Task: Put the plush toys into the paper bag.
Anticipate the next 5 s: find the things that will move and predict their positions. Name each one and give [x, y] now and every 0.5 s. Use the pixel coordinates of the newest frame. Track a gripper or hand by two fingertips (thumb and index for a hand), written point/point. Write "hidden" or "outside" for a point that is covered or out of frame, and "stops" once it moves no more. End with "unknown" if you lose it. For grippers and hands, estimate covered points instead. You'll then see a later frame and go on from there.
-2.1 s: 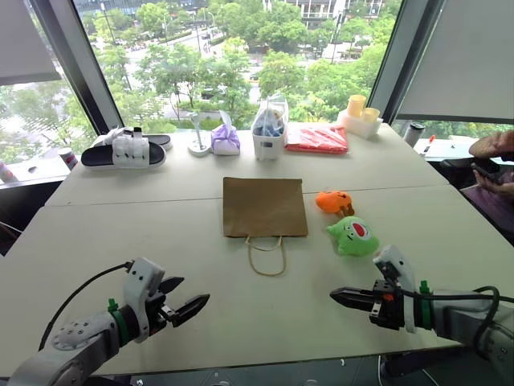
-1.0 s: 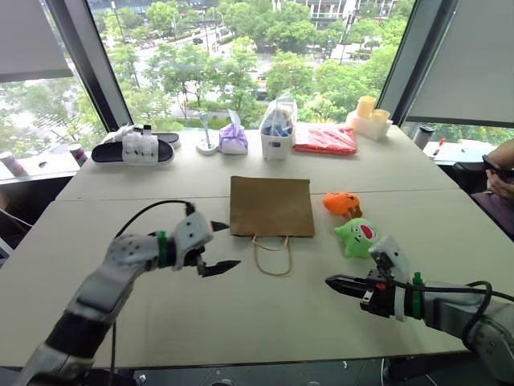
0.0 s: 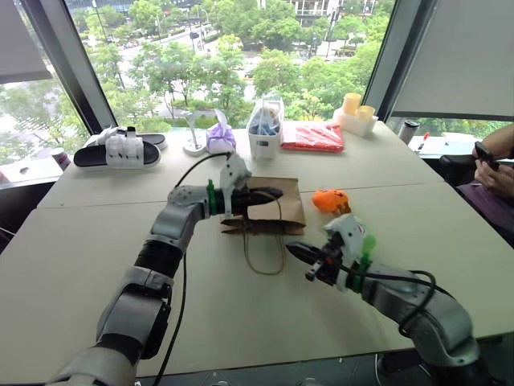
brown paper bag: [263, 207] [264, 211] [263, 216] [261, 210] [263, 208] [263, 209] [266, 208] [267, 206] [263, 210] [258, 215] [258, 216]
green plush toy: [350, 235] [350, 235] [350, 235] [350, 235] [350, 235] [345, 233] [334, 226] [312, 217] [291, 216] [269, 215] [261, 218]
left gripper: [282, 191]/[284, 194] [291, 176]/[293, 179] [295, 166]/[296, 168] [279, 140]/[280, 143] [275, 150]/[276, 152] [276, 150]/[277, 153] [279, 146]/[280, 148] [285, 140]/[286, 142] [281, 140]/[282, 142] [277, 140]/[278, 142] [277, 140]/[278, 143]
right gripper: [287, 244]/[285, 246] [271, 232]/[268, 235] [259, 230]/[255, 232] [273, 227]/[255, 235] [288, 224]/[280, 235] [348, 220]/[328, 229] [332, 216]/[321, 221] [310, 208]/[304, 213] [297, 204]/[285, 215] [284, 200]/[266, 217] [317, 186]/[298, 198]

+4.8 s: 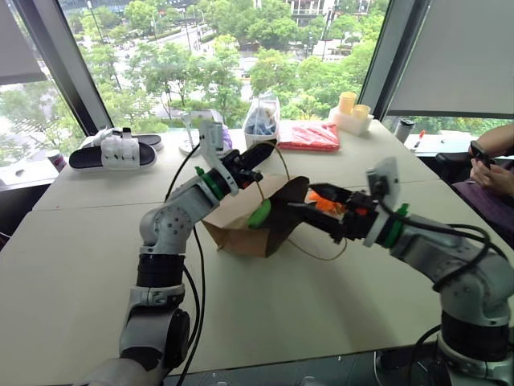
brown paper bag: [257, 216] [259, 218] [261, 219] [257, 218] [254, 215] [251, 213] [255, 213] [256, 212] [257, 212] [271, 208] [266, 210]
green plush toy: [259, 216] [266, 220] [268, 222] [261, 217] [258, 215] [250, 211] [252, 213] [254, 213] [254, 213] [261, 217] hidden
orange plush toy: [330, 201] [330, 201] [331, 200] [335, 203] [287, 205] [265, 216] [268, 220] [270, 220] [270, 220] [276, 208] [261, 207]
left gripper: [275, 139]/[276, 142] [279, 142]/[279, 145] [275, 146]/[277, 148] [276, 135]/[278, 137] [277, 126]/[279, 129] [261, 120]/[263, 122] [262, 123]/[263, 125] [263, 124]/[265, 126] [261, 125]/[263, 127] [253, 123]/[255, 125] [262, 122]/[263, 125]
right gripper: [308, 186]/[288, 204] [330, 187]/[315, 187] [327, 190]/[321, 201] [337, 193]/[332, 199] [290, 195]/[284, 200] [264, 198]/[248, 220] [321, 198]/[296, 215] [341, 253]/[317, 258] [321, 251]/[320, 253] [336, 176]/[333, 178] [335, 150]/[333, 152]
human hand on the left: [472, 159]/[479, 162] [472, 158]/[479, 161] [473, 158]/[479, 162] [470, 158]/[476, 161] [471, 158]/[477, 161] [474, 160]/[480, 163] [475, 161]/[482, 164] [478, 162]/[484, 165] stops
human hand on the right: [491, 165]/[488, 172] [492, 165]/[488, 172] [492, 165]/[489, 172] [490, 164]/[487, 171] [491, 165]/[488, 172] [496, 166]/[491, 173] [496, 166]/[492, 174] stops

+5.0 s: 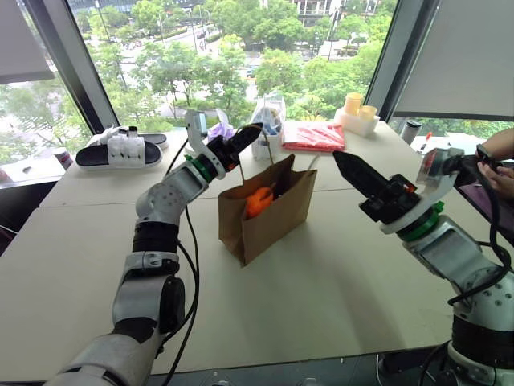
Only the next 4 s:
brown paper bag: [266, 210] [258, 207] [258, 207] [260, 206] [269, 205] [278, 204] [299, 213] [304, 219] [304, 220]
orange plush toy: [261, 207] [254, 203] [254, 203] [254, 203] hidden hidden hidden [298, 211] [298, 211]
left gripper: [262, 122]/[263, 125] [231, 139]/[233, 141] [202, 169]/[204, 171] [199, 192]/[211, 196] [220, 194]/[228, 197] [242, 196]/[246, 198] [268, 194]/[270, 196] [257, 200]/[265, 215] [234, 204]/[246, 224]
right gripper: [335, 150]/[333, 152] [310, 190]/[308, 192] [280, 216]/[278, 218] [263, 225]/[261, 227] [265, 236]/[263, 239] [267, 247]/[265, 250] [295, 289]/[293, 292] [312, 291]/[309, 294] [327, 281]/[325, 284]

